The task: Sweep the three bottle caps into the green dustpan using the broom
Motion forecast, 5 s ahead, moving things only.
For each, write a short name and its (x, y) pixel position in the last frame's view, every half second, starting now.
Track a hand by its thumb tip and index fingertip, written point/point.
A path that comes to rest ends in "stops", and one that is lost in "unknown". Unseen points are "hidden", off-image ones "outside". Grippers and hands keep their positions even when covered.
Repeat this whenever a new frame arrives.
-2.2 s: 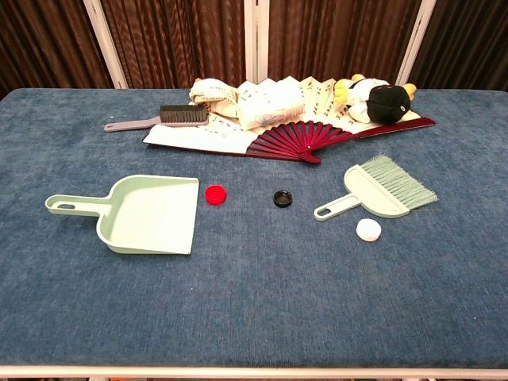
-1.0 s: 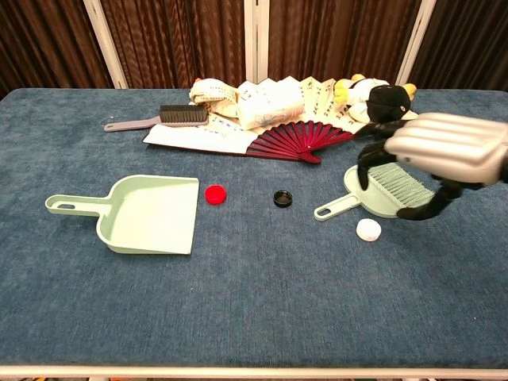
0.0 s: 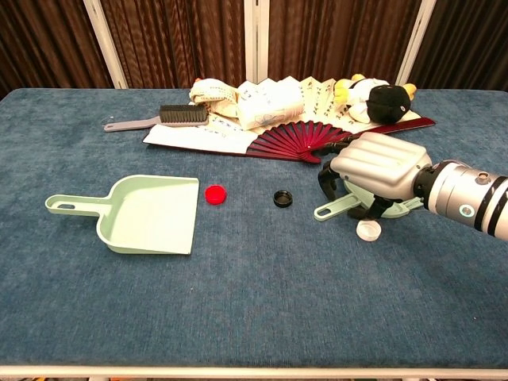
green hand broom: (381, 189) (379, 189) (380, 187) (389, 170) (412, 115) (433, 96) (436, 102) (434, 110) (427, 145) (404, 196) (355, 200)
green dustpan: (140, 214) (140, 214) (140, 214) (140, 214) (140, 214) (140, 214) (140, 214) (143, 211) (151, 212) (161, 214) (161, 212)
red bottle cap: (215, 194) (215, 194) (215, 194) (215, 194) (215, 194) (215, 194) (215, 194) (215, 194) (220, 194) (229, 195) (229, 195)
white bottle cap: (368, 230) (368, 231) (370, 232) (371, 232) (371, 232) (371, 232) (371, 232) (371, 232) (371, 232) (371, 232) (353, 231)
left robot hand: outside outside outside outside outside (43, 217)/(70, 180) (76, 215)/(90, 192) (79, 214)/(90, 194) (88, 213)/(98, 194) (98, 212)/(109, 194) (98, 210)/(108, 191)
right robot hand: (348, 213)/(332, 199) (341, 212)/(323, 199) (340, 212)/(324, 200) (349, 187)/(334, 175) (376, 110)/(364, 92) (400, 71)/(390, 55) (404, 78)/(394, 62) (403, 85)/(393, 68) (399, 116)/(388, 98) (378, 167)/(367, 148) (324, 178)/(315, 160)

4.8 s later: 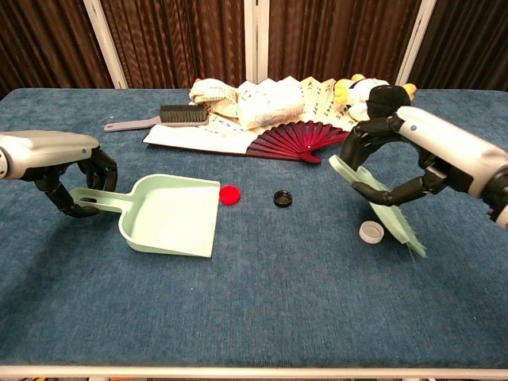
green hand broom: (383, 207) (314, 190) (259, 174) (270, 150) (253, 185) (198, 202) (218, 179) (283, 213) (243, 222) (194, 211) (201, 185)
green dustpan: (161, 214) (160, 211) (172, 212) (176, 213) (180, 213) (183, 212) (183, 217) (183, 229) (185, 230) (188, 227) (188, 221)
red bottle cap: (229, 195) (229, 195) (239, 196) (242, 196) (239, 199) (208, 213) (198, 218) (198, 229) (200, 231) (193, 230) (185, 227)
black bottle cap: (283, 198) (283, 198) (265, 201) (262, 202) (257, 207) (222, 233) (214, 244) (213, 257) (210, 259) (187, 256) (167, 240)
white bottle cap: (371, 232) (325, 230) (287, 238) (279, 240) (278, 243) (268, 255) (268, 255) (268, 255) (257, 255) (211, 254) (194, 247)
left robot hand: (98, 210)/(109, 192) (97, 208)/(107, 190) (110, 209)/(120, 191) (114, 211)/(124, 192) (117, 209)/(128, 190) (121, 210)/(132, 190) (121, 214)/(132, 195) (121, 221)/(133, 202) (123, 221)/(136, 203) (127, 217)/(139, 199) (128, 210)/(140, 192)
right robot hand: (353, 185)/(344, 166) (280, 168)/(272, 151) (224, 149)/(215, 131) (237, 117)/(229, 98) (215, 154)/(207, 138) (156, 178)/(145, 161) (174, 149)/(164, 129) (247, 180)/(237, 160) (204, 196)/(196, 175) (150, 182)/(143, 163) (156, 162)/(150, 142)

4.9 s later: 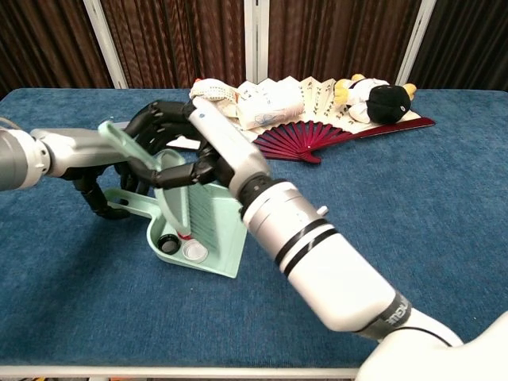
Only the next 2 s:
green hand broom: (173, 189) (311, 170) (393, 187) (401, 210) (401, 210)
green dustpan: (189, 224) (184, 208) stops
red bottle cap: (186, 230) (181, 212) stops
black bottle cap: (168, 244) (163, 224) (163, 227) stops
white bottle cap: (194, 251) (190, 231) (197, 227) stops
left robot hand: (129, 214)/(141, 196) (123, 194)/(136, 177) (110, 181)/(129, 144) (64, 143)/(85, 90) outside
right robot hand: (129, 162)/(123, 141) (267, 163)/(257, 146) (357, 192)/(339, 175) (392, 176)/(364, 144) outside

